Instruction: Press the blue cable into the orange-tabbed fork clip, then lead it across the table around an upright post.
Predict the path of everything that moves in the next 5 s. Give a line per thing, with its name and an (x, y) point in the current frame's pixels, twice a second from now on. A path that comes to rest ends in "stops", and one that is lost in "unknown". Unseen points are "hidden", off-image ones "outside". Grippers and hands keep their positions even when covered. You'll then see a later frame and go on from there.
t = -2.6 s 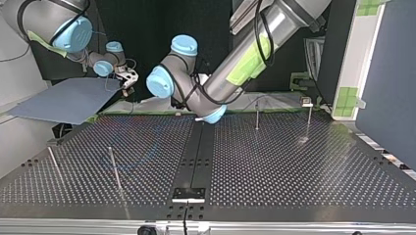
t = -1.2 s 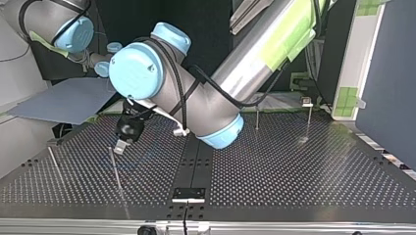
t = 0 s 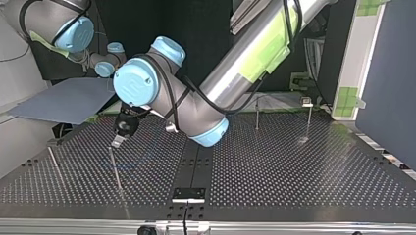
robot's left gripper: (119, 139) (120, 137) (126, 139) (138, 144) (139, 145) (139, 144) (137, 141) (134, 142) (135, 140) (144, 133) (155, 122)

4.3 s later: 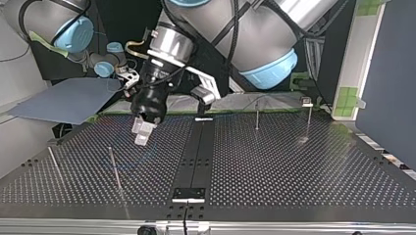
robot's left gripper: (140, 137) (151, 127) (161, 113) (172, 100) (184, 83) (197, 68) (212, 64) (223, 66) (233, 67) (233, 79) (239, 88)

